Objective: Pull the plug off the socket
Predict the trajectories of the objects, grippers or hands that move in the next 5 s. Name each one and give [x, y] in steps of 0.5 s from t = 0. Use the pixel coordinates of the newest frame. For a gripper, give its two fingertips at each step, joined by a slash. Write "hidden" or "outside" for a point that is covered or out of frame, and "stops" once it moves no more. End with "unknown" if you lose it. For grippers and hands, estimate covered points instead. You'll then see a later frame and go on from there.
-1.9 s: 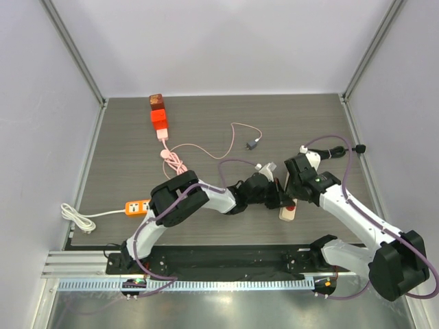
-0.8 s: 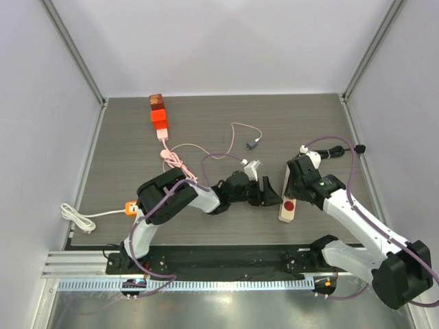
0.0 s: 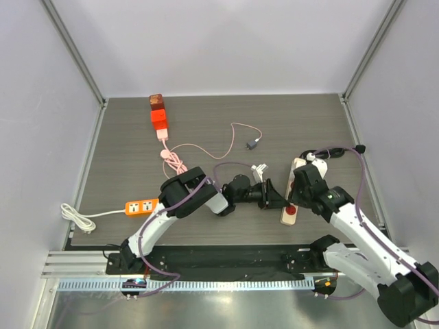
small pink plug adapter: hidden hidden hidden [254, 168] [248, 163] stops
white cube adapter: [298, 167] [297, 167] hidden [293, 173] stops
robot's left gripper: [286, 205]/[288, 204] [283, 203]/[286, 201] [266, 200]/[279, 200] [217, 184]/[234, 184] [209, 185]/[226, 184] [212, 185]/[229, 184] [247, 193]/[259, 196] [291, 190]/[292, 191] [292, 197]/[292, 197] stops
robot's right gripper: [290, 196]/[297, 198] [289, 180]/[296, 182] [286, 169]/[294, 171] [259, 168]/[266, 169] [240, 161]/[249, 162] [258, 150]/[279, 153] [286, 165]/[310, 171] [286, 167]/[307, 173] [285, 172]/[301, 178] stops

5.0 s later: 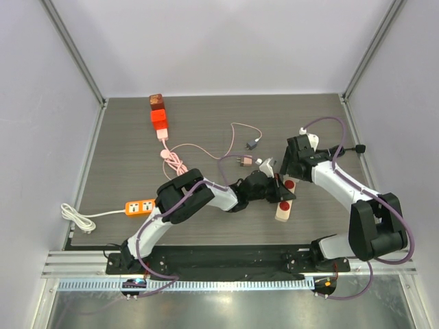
white cube adapter: [293, 173] hidden hidden [262, 169] [248, 173] [245, 176] [251, 176] stops
robot's left gripper: [293, 196]/[294, 196] [295, 196]/[295, 196] [287, 195]/[294, 195] [233, 181]/[246, 182] [209, 173]/[223, 171] [208, 174]/[221, 171] [207, 179]/[222, 176] [178, 176]/[200, 172] [152, 165]/[175, 156] [150, 134]/[172, 126] [149, 123]/[170, 120]
robot's right gripper: [286, 171]/[302, 176] [291, 166]/[307, 171] [288, 161]/[305, 165] [271, 164]/[285, 167] [237, 177]/[250, 178] [235, 178]/[250, 179] [244, 166]/[266, 169] [229, 161]/[251, 163] [190, 132]/[208, 133] [182, 130]/[196, 131] [182, 143]/[195, 140]

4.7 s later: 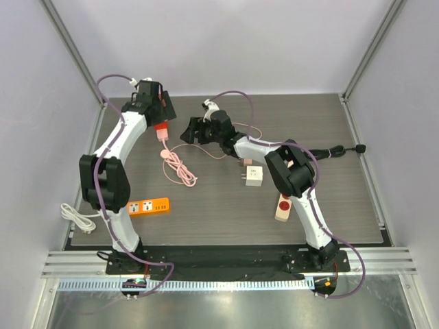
red cube adapter: [159, 119] [159, 119] [159, 121] [158, 127] [160, 135] [163, 140] [163, 140] [160, 141] [159, 141] [166, 142] [166, 142]
pink power strip: [160, 122] [160, 122] [159, 124] [158, 130] [160, 137] [164, 142] [164, 142] [161, 143] [160, 143] [166, 144] [167, 144]
robot's left gripper: [150, 124]/[171, 117] [150, 125]/[171, 122] [149, 123]/[168, 121] [152, 127]/[166, 124] [157, 141]/[171, 139] [158, 144]/[172, 142] [158, 145]/[172, 142] [155, 146]/[169, 142] [155, 146]/[169, 142] [159, 146]/[173, 143] [160, 143]/[175, 142]
robot's right gripper: [181, 138]/[194, 136] [182, 141]/[194, 138] [180, 132]/[190, 130] [180, 134]/[189, 133] [174, 145]/[180, 144] [169, 158]/[174, 158] [169, 155]/[174, 156] [168, 154]/[171, 155] [167, 154]/[170, 155] [173, 153]/[179, 155] [186, 138]/[193, 142]

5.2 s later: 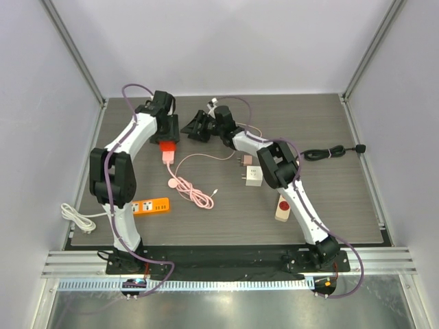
red cube adapter: [167, 142] [169, 142] [170, 143] [170, 143] [170, 143] [171, 144] [168, 141] [162, 136] [159, 132] [160, 130] [175, 134]
robot's left gripper: [161, 143]/[176, 143] [164, 144]/[178, 143] [165, 144]/[179, 143] [165, 145]/[183, 143] [166, 146]/[182, 145] [167, 148]/[182, 146] [161, 148]/[175, 145] [159, 149]/[173, 146] [147, 133]/[162, 129] [151, 134]/[166, 130] [168, 137]/[183, 134]
robot's right gripper: [180, 133]/[187, 138] [174, 139]/[180, 145] [173, 140]/[175, 143] [173, 139]/[175, 143] [173, 139]/[175, 143] [174, 141]/[176, 144] [169, 141]/[172, 144] [168, 142]/[171, 145] [169, 141]/[172, 144] [168, 134]/[178, 139] [187, 128]/[202, 132]

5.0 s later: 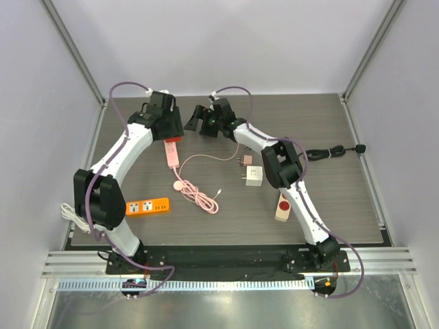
red cube adapter: [172, 133] [211, 154] [234, 171] [240, 168] stops
robot's left gripper: [166, 136]/[181, 133] [207, 160]/[221, 161] [227, 173]/[242, 177] [208, 153]/[228, 155] [154, 132]/[175, 125] [149, 135]/[166, 126] [155, 129]/[174, 121] [158, 133]/[175, 129] [161, 133]/[174, 129] [161, 126]/[174, 122] [163, 129]/[176, 125]
robot's right gripper: [186, 128]/[200, 133] [222, 102]/[235, 109] [243, 97]/[254, 106] [237, 100]/[248, 109] [212, 102]/[225, 107] [196, 112]/[210, 116] [195, 112]/[209, 115] [196, 116]/[210, 120] [190, 129]/[203, 131] [172, 148]/[181, 150] [170, 146]/[178, 149]

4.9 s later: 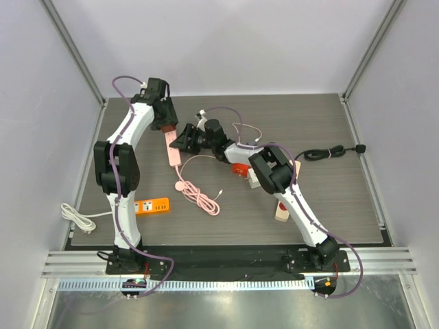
pink power strip: [172, 145] [172, 145] [173, 145] [172, 144] [172, 144] [172, 143] [171, 143] [174, 143] [173, 143] [173, 143] [183, 136]
robot's right gripper: [170, 146]/[178, 150] [170, 144]/[173, 145] [171, 142]/[175, 145] [171, 142]/[174, 145] [170, 141]/[173, 144] [170, 141]/[173, 144] [170, 140]/[173, 143] [172, 140]/[174, 144] [171, 139]/[173, 143] [171, 139]/[174, 142] [183, 133]/[186, 137]

